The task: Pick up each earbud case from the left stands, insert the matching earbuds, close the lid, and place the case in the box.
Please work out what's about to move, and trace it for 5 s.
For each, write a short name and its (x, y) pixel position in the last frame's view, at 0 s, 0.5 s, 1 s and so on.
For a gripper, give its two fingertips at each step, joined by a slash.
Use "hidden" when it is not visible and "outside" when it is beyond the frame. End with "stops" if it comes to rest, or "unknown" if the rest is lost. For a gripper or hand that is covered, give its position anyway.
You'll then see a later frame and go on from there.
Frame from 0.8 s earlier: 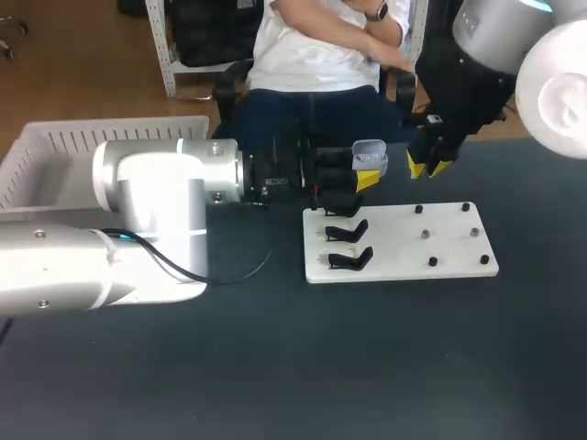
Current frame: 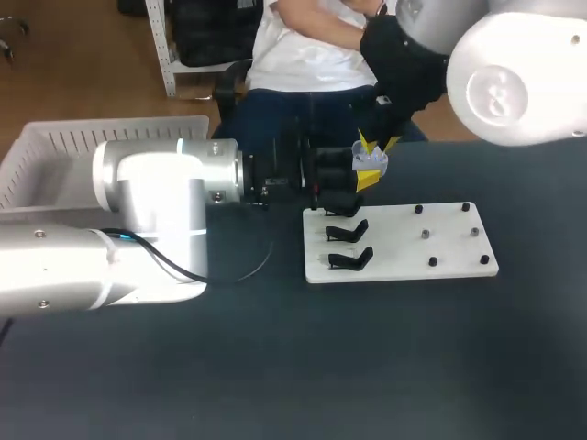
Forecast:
robot's right gripper: (372, 150)/(382, 148) (365, 151)/(374, 149) (362, 152)/(371, 149) (363, 154)/(372, 151) (364, 157)/(373, 154) (363, 159)/(372, 155) (363, 160)/(372, 156) (357, 163)/(375, 155) (355, 129)/(376, 122) (360, 127)/(378, 123) (369, 141)/(388, 136)

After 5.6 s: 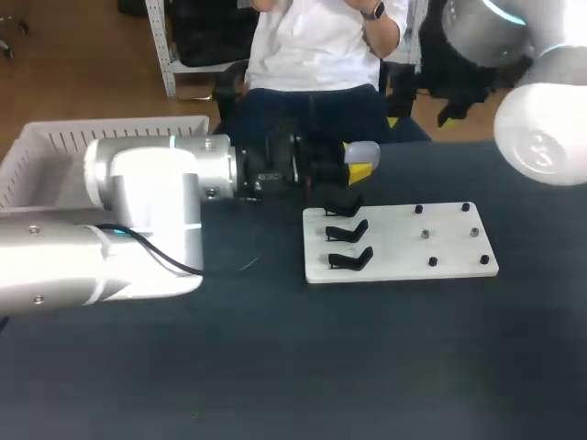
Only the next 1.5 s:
lavender earbud case: (362, 157) (267, 132) (192, 124) (148, 140)
robot's left gripper: (367, 156)/(370, 166) (281, 126)/(285, 138) (172, 117)/(178, 128) (149, 139)/(155, 148)
robot's right gripper: (396, 123)/(438, 124) (410, 137)/(466, 145) (397, 137)/(453, 148) (395, 136)/(452, 146)

